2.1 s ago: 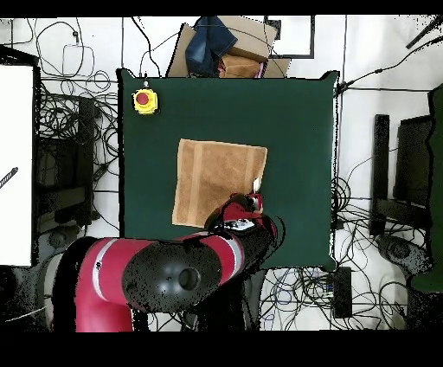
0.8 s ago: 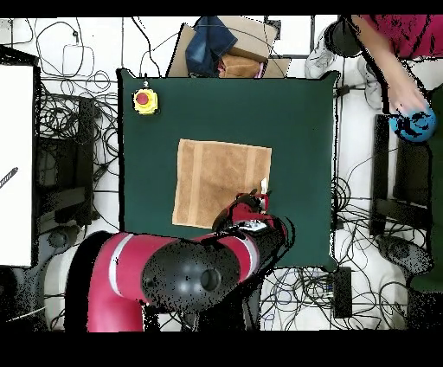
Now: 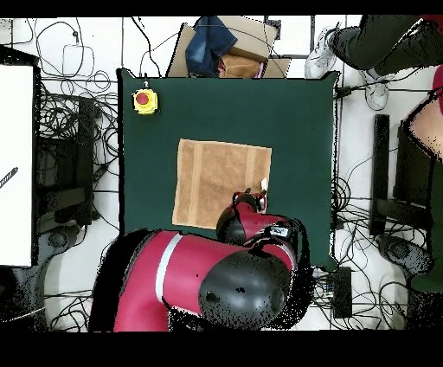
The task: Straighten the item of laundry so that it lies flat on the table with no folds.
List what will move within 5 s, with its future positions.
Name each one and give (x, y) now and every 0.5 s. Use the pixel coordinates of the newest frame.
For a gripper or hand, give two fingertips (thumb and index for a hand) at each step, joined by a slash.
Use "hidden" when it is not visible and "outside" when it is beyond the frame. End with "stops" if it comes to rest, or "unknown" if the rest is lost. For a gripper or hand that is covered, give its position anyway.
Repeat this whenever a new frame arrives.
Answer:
gripper: (249, 189)/(260, 189) (235, 179)/(246, 180) (224, 175)/(235, 176) (219, 170)/(229, 173) (203, 162)/(213, 168) (206, 164)/(213, 172) (213, 155)/(217, 165) (213, 143)/(217, 154) (202, 132)/(206, 143) (202, 120)/(207, 131) (203, 118)/(209, 128)

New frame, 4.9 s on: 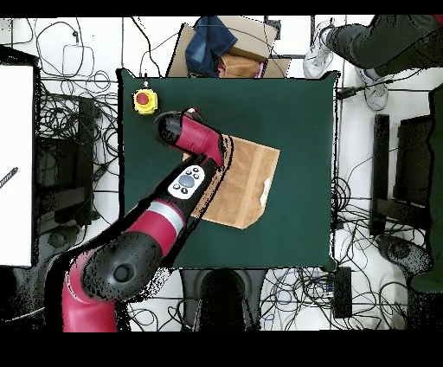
gripper: (203, 118)/(209, 128) (200, 116)/(206, 125) (197, 114)/(203, 124) (189, 109)/(195, 119) (191, 110)/(196, 121) (195, 112)/(201, 123) (199, 121)/(204, 132) (199, 130)/(204, 140) (199, 143)/(204, 154) (203, 153)/(208, 163) (209, 156)/(215, 166)

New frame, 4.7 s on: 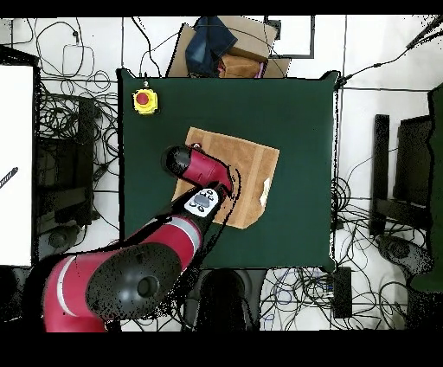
gripper: (206, 155)/(211, 165) (213, 156)/(219, 166) (222, 155)/(228, 165) (223, 158)/(228, 167) (223, 158)/(228, 168) (218, 164)/(222, 174) (208, 176)/(213, 186) stops

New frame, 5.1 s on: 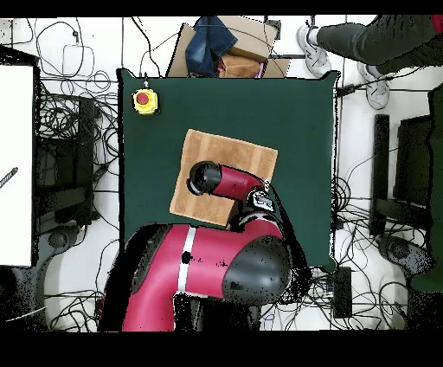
tan towel: (223, 181) (223, 181) (223, 181) (223, 181) (223, 181) (223, 182) (220, 187) (216, 196) (213, 200) stops
gripper: (206, 176)/(213, 185) (206, 176)/(213, 184) (206, 177)/(214, 184) (205, 178)/(214, 186) (207, 178)/(214, 186) (207, 178)/(214, 186) (204, 184)/(211, 192) (198, 193)/(206, 200) (194, 199)/(202, 206) (190, 207)/(199, 213) (191, 196)/(201, 202)

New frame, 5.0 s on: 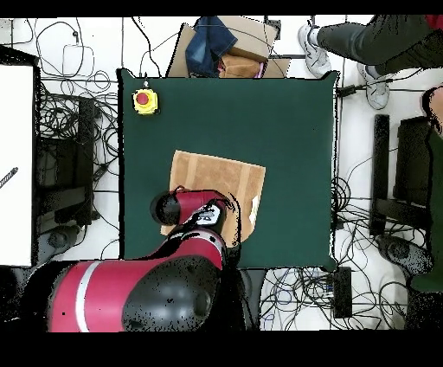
human hand on the left: outside outside (415, 53)/(409, 61) (395, 29)/(389, 35) outside outside outside outside outside outside outside
human hand on the right: outside outside (428, 114)/(429, 121) (406, 80)/(396, 86) (405, 50)/(398, 55) outside outside outside outside outside outside
gripper: (192, 193)/(202, 199) (195, 155)/(205, 162) (187, 133)/(196, 140) (176, 133)/(185, 140) (175, 139)/(184, 146) (175, 150)/(183, 157) (173, 156)/(181, 162) (175, 155)/(183, 161) (175, 154)/(183, 160) (176, 153)/(184, 159) (180, 154)/(180, 154)

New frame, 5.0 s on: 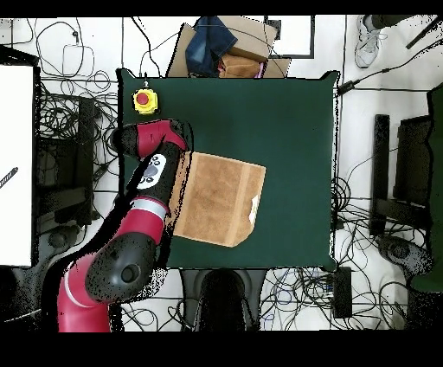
tan towel: (213, 199) (213, 199) (213, 198) (212, 194) (212, 188) (211, 187) (210, 185) (210, 183) (209, 181) stops
gripper: (180, 154)/(180, 154) (181, 154)/(181, 154) (181, 152)/(181, 152) (183, 146)/(183, 146) (185, 137)/(185, 137) (185, 136)/(185, 136) (185, 134)/(185, 134) (185, 131)/(185, 131) (185, 130)/(185, 130) (185, 128)/(185, 128) (179, 121)/(179, 121)

